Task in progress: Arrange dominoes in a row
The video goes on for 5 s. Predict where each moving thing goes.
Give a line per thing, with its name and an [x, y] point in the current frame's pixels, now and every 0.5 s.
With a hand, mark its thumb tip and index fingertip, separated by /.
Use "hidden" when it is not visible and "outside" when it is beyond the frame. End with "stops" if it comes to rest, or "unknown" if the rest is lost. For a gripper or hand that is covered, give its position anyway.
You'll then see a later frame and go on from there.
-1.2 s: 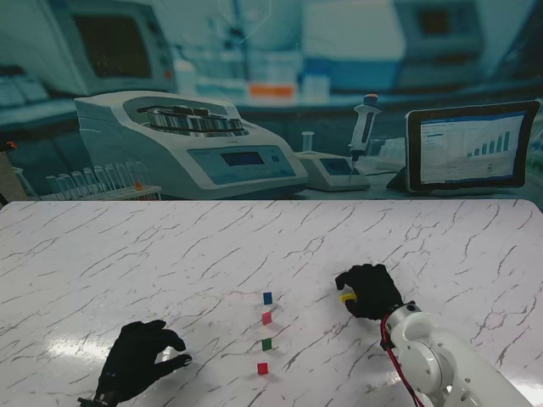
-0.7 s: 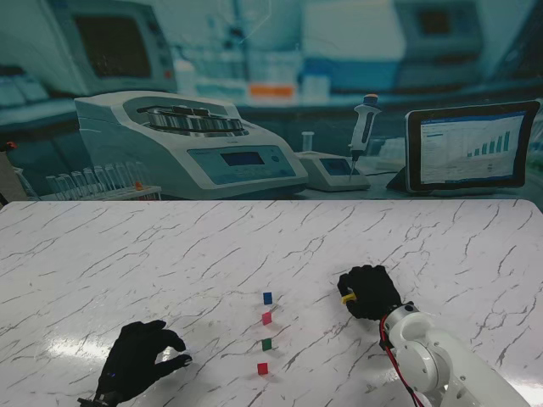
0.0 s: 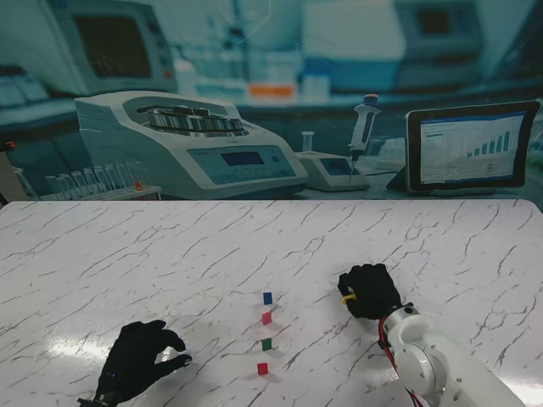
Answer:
yellow cube: [349, 298] [346, 296] [340, 292] [322, 286] [302, 277] [283, 273] [272, 270] [269, 271] [267, 275] stops
right hand: [349, 302]/[344, 294] [346, 300]/[343, 292] [340, 294]/[337, 288] [323, 289]/[320, 283] [303, 281]/[300, 273] [283, 276]/[283, 269] [273, 272]/[271, 265] [270, 274]/[268, 266] [268, 277]/[267, 270] [269, 279]/[268, 270] [273, 281]/[271, 270]

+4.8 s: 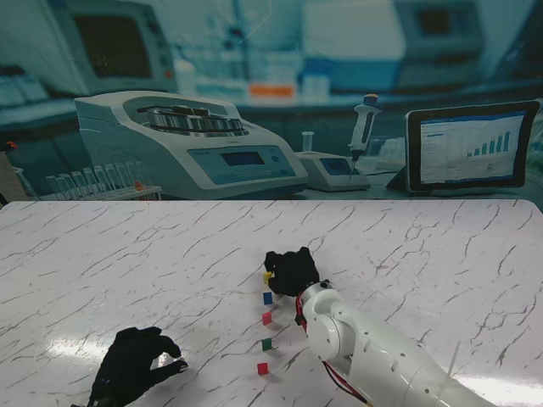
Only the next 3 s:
left hand: [186, 365]/[178, 356] [186, 365]/[178, 355] [189, 360]/[182, 349] [192, 356]/[186, 339] [195, 352]/[189, 322] [197, 347]/[191, 314] [199, 343]/[193, 309]
right hand: [271, 281]/[268, 270] [277, 282]/[275, 270] [302, 276]/[300, 255] [332, 277]/[333, 246] [360, 301]/[363, 261] [375, 334]/[377, 292] [380, 343]/[384, 302]

